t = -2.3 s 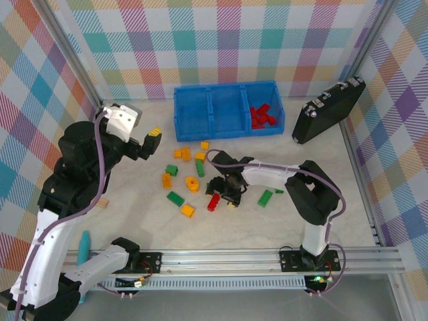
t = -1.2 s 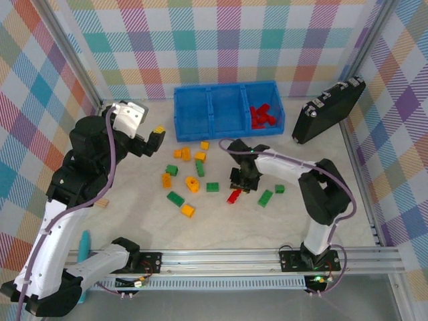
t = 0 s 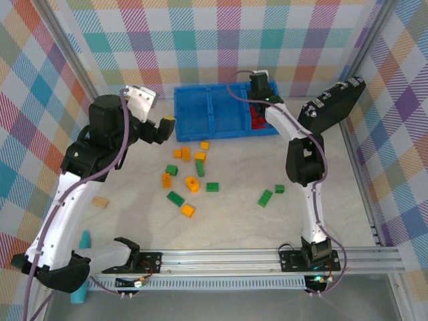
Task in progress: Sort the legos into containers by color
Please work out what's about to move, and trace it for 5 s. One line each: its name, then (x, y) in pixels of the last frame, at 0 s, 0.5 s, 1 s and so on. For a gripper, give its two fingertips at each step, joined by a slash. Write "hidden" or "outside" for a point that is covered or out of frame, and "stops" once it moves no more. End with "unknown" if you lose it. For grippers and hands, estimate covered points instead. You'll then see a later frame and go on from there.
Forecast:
robot's left gripper: (141, 103)/(170, 117) (150, 104)/(178, 116) (183, 130)/(205, 135) (203, 145)/(225, 151) (205, 146)/(226, 152) (205, 145)/(226, 152) (204, 143)/(225, 153) (196, 143)/(216, 154) (189, 138)/(210, 150) (191, 140)/(212, 149) (200, 144)/(221, 149)
robot's right gripper: (259, 93)/(265, 92) (256, 99)/(266, 98) (270, 116)/(288, 115) (275, 188)/(294, 194) (274, 191)/(288, 196) (275, 188)/(283, 191) (283, 176)/(290, 178) (267, 103)/(275, 104) (220, 95)/(227, 94) (216, 109)/(222, 109) (216, 117)/(227, 115)

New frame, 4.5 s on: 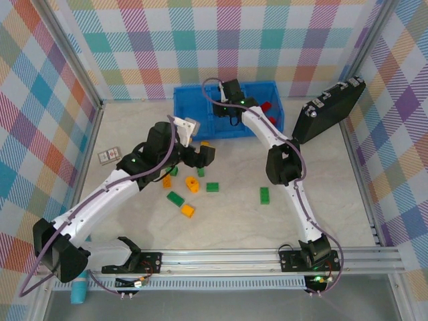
long green lego brick: (265, 195) (265, 195) (265, 195) (265, 195) (265, 195) (261, 193) (243, 185) hidden hidden hidden (227, 118)
robot's left gripper: (191, 140)/(212, 149) (199, 143)/(220, 149) (240, 168)/(261, 173) (251, 193)/(269, 196) (258, 193)/(274, 195) (259, 194)/(267, 195) (239, 184)/(246, 184) (227, 122)/(234, 121) (217, 121)/(225, 119) (215, 116)/(228, 114) (167, 84)/(187, 82)
robot's right gripper: (216, 109)/(222, 109) (216, 117)/(227, 115) (220, 92)/(235, 89) (239, 81)/(257, 76) (244, 87)/(263, 82) (258, 81)/(276, 79) (263, 82)/(281, 81) (262, 136)/(277, 136) (249, 188)/(262, 184) (238, 201)/(250, 194) (215, 185)/(231, 183)

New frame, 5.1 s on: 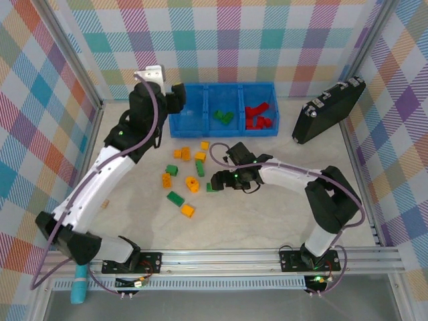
medium green lego brick: (213, 187) (213, 187) (216, 187) hidden hidden hidden (215, 124) (215, 124) (214, 124) hidden hidden
robot's left gripper: (156, 87)/(177, 85) (126, 114)/(151, 112) (125, 117)/(150, 115) (136, 123)/(159, 122) (154, 142)/(174, 141) (165, 161)/(184, 160) (186, 167)/(203, 166) (195, 171)/(209, 171) (197, 172)/(203, 171) (206, 168)/(212, 168) (228, 119)/(234, 119)
robot's right gripper: (214, 187)/(232, 186) (205, 188)/(224, 188) (212, 188)/(224, 187) (219, 182)/(229, 181) (226, 122)/(235, 120) (223, 111)/(231, 108) (219, 115)/(231, 111) (216, 107)/(230, 101) (225, 117)/(239, 112) (236, 147)/(251, 142) (240, 179)/(254, 178)

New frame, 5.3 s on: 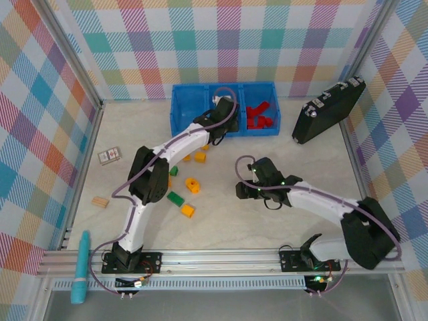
robot's left gripper: (226, 120)/(231, 120) (224, 112)/(230, 111) (218, 114)/(229, 112) (195, 109)/(209, 108) (177, 170)/(193, 167) (182, 183)/(197, 177) (185, 192)/(199, 186) (186, 192)/(195, 189) (190, 155)/(198, 151) (188, 112)/(195, 107) (185, 115)/(192, 110)
robot's right gripper: (239, 190)/(254, 189) (247, 201)/(262, 200) (249, 182)/(268, 177) (253, 156)/(273, 149) (252, 133)/(273, 125) (251, 131)/(272, 120) (260, 124)/(280, 115) (262, 120)/(282, 112) (268, 119)/(290, 112) (268, 123)/(291, 116) (268, 128)/(290, 122)

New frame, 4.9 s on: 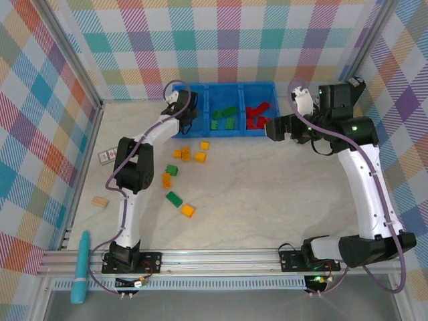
yellow lego brick: (200, 156) (200, 156) (200, 156) (200, 156) hidden hidden hidden hidden hidden hidden (193, 120)
robot's left gripper: (184, 115)/(191, 110) (182, 117)/(193, 110) (180, 138)/(193, 138) (194, 153)/(208, 157) (194, 152)/(208, 158) (196, 154)/(208, 158) (196, 155)/(204, 158) (188, 114)/(197, 115) (185, 117)/(194, 117) (183, 120)/(196, 120) (200, 141)/(212, 144)
robot's right gripper: (268, 127)/(291, 120) (266, 128)/(288, 122) (264, 127)/(286, 121) (264, 127)/(286, 121) (265, 127)/(287, 121) (266, 127)/(288, 121) (266, 127)/(288, 121) (265, 127)/(287, 122) (264, 124)/(286, 118) (261, 123)/(282, 118) (260, 123)/(281, 118)

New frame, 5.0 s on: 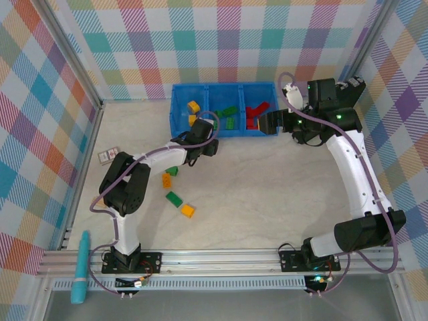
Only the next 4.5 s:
robot's left gripper: (200, 141)/(212, 144) (197, 147)/(211, 150) (198, 141)/(212, 143) (196, 140)/(209, 142) (201, 141)/(208, 142) (195, 141)/(202, 141) (183, 105)/(190, 104) (178, 115)/(191, 114) (172, 138)/(186, 136) (173, 192)/(188, 193)
robot's right gripper: (260, 123)/(281, 118) (257, 125)/(277, 119) (253, 124)/(273, 118) (251, 124)/(271, 118) (250, 124)/(270, 118) (249, 124)/(268, 119) (246, 121)/(265, 115) (245, 124)/(263, 119) (240, 125)/(257, 120) (236, 128)/(253, 122)

